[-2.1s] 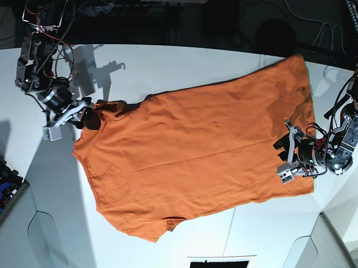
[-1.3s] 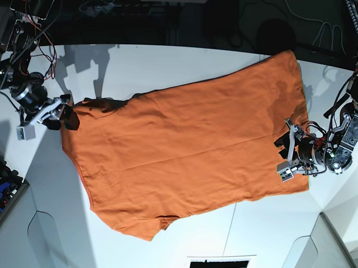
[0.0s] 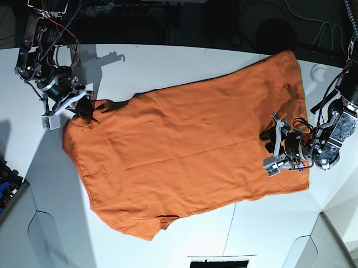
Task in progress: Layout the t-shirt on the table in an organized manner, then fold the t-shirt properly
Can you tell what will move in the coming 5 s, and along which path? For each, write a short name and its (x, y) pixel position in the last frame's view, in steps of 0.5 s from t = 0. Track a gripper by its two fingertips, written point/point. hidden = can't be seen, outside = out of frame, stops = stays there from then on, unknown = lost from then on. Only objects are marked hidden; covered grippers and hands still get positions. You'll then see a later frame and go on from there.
orange t-shirt: (193, 147) (188, 142) (185, 140) (185, 138) (185, 138) (180, 133) (178, 131) (184, 131) (179, 133) stops
robot's left gripper: (265, 144)/(259, 133) (265, 143)/(259, 132) (266, 143)/(260, 132) (265, 141)/(260, 130) (265, 137)/(259, 126) (265, 137)/(259, 126) (265, 136)/(259, 125) (280, 136)/(274, 126) (278, 128)/(272, 118) (288, 150)/(280, 140) (293, 137)/(285, 131)
robot's right gripper: (88, 119)/(87, 119) (66, 110)/(48, 108) (48, 107)/(31, 101) (86, 89)/(68, 86) (101, 86)/(100, 86) (76, 79)/(60, 78) (49, 104)/(30, 99) (66, 112)/(66, 112) (52, 135)/(52, 135) (50, 159)/(50, 159) (94, 167)/(94, 167)

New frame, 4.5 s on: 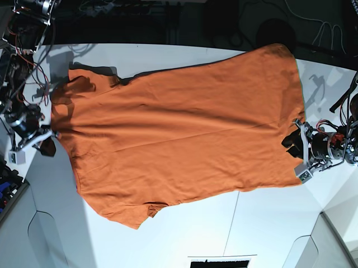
orange t-shirt: (179, 133) (179, 133) (171, 134) (163, 134) (157, 135) (157, 135) (157, 135) (157, 135) stops
robot's left gripper: (288, 150)/(280, 140) (293, 137)/(285, 131) (269, 149)/(261, 141) (269, 151)/(261, 144) (307, 126)/(300, 120) (298, 88)/(292, 80) (290, 70)/(284, 61) (275, 70)/(268, 62) (270, 72)/(262, 64) (268, 71)/(265, 67) (276, 76)/(275, 75)
robot's right gripper: (50, 159)/(50, 159) (94, 167)/(94, 167) (70, 159)/(69, 159) (42, 169)/(42, 169) (25, 117)/(19, 116) (32, 76)/(24, 75) (40, 70)/(32, 69) (49, 70)/(41, 68) (50, 81)/(42, 79) (69, 81)/(65, 80) (51, 81)/(50, 81)

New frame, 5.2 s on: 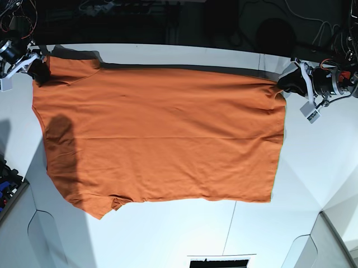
orange t-shirt: (154, 136) (154, 146) (153, 155) (153, 161) (153, 161) (153, 161) (153, 161) (153, 161) (152, 161) (155, 153) (160, 141)
robot's left gripper: (278, 85)/(277, 84) (285, 111)/(284, 111) (290, 135)/(289, 134) (297, 136)/(286, 131) (293, 134)/(284, 130) (285, 129)/(273, 125) (278, 133)/(267, 130) (279, 134)/(267, 129) (261, 130)/(250, 127) (263, 127)/(262, 126) (282, 107)/(281, 106)
robot's right gripper: (42, 83)/(41, 83) (37, 118)/(36, 118) (38, 140)/(38, 140) (39, 142)/(31, 136) (16, 127)/(9, 120) (41, 122)/(34, 116) (44, 125)/(36, 119) (44, 124)/(36, 119) (44, 124)/(36, 119) (42, 120)/(42, 120) (44, 104)/(43, 103)

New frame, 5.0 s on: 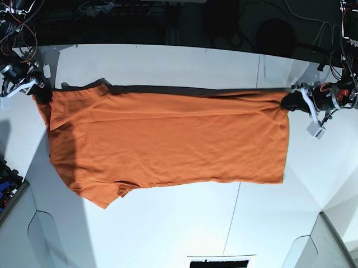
orange t-shirt: (160, 141) (159, 130) (160, 125) (162, 121) (163, 119) stops
robot's left gripper: (282, 107)/(281, 106) (277, 89)/(276, 88) (283, 89)/(282, 88) (288, 89)/(287, 88) (289, 83)/(288, 82) (291, 84)/(286, 80) (299, 86)/(291, 79) (305, 95)/(294, 86) (307, 146)/(297, 137) (300, 151)/(286, 144) (294, 166)/(280, 164)
robot's right gripper: (44, 104)/(43, 103) (45, 82)/(44, 81) (45, 80)/(44, 79) (46, 77)/(45, 77) (47, 73)/(46, 73) (47, 69)/(46, 69) (35, 71)/(27, 67) (11, 97)/(3, 93) (30, 141)/(19, 139) (40, 168)/(29, 163) (56, 165)/(46, 159)

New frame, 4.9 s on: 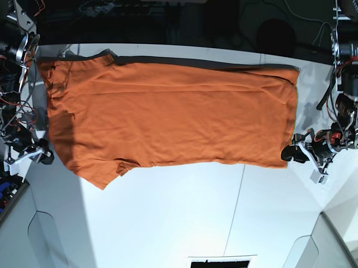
orange t-shirt: (164, 116) (164, 116) (173, 117) (174, 112) (173, 105) (173, 93) (172, 89) (173, 89) (173, 89) (174, 89) (175, 92)
robot's left gripper: (295, 162)/(281, 159) (282, 168)/(268, 166) (278, 165)/(273, 163) (286, 164)/(284, 164) (292, 150)/(291, 149) (293, 121)/(292, 120) (294, 108)/(286, 101) (288, 130)/(280, 122) (230, 99)/(222, 89) (208, 96)/(200, 86) (200, 94)/(192, 87)
robot's right gripper: (50, 163)/(40, 157) (79, 169)/(69, 165) (83, 166)/(81, 166) (80, 170)/(79, 170) (66, 145)/(65, 145) (71, 118)/(70, 119) (74, 110)/(68, 111) (74, 118)/(64, 120) (84, 112)/(74, 113) (80, 119)/(79, 119) (85, 112)/(85, 112)

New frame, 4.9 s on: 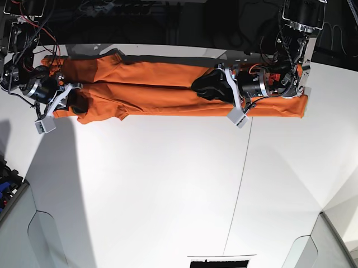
orange t-shirt: (175, 91) (177, 94) (176, 95) (176, 96) (177, 97) (175, 97) (172, 99) (171, 100) stops
robot's left gripper: (200, 94)/(192, 87) (201, 101)/(193, 95) (202, 103)/(194, 96) (202, 105)/(194, 98) (201, 111)/(193, 104) (231, 142)/(224, 135) (307, 127)/(292, 121) (303, 115)/(289, 113) (300, 116)/(286, 114) (281, 110)/(267, 106) (268, 102)/(267, 102)
robot's right gripper: (84, 116)/(84, 116) (88, 93)/(87, 93) (84, 101)/(74, 104) (78, 107)/(78, 107) (83, 91)/(82, 91) (76, 101)/(75, 101) stops

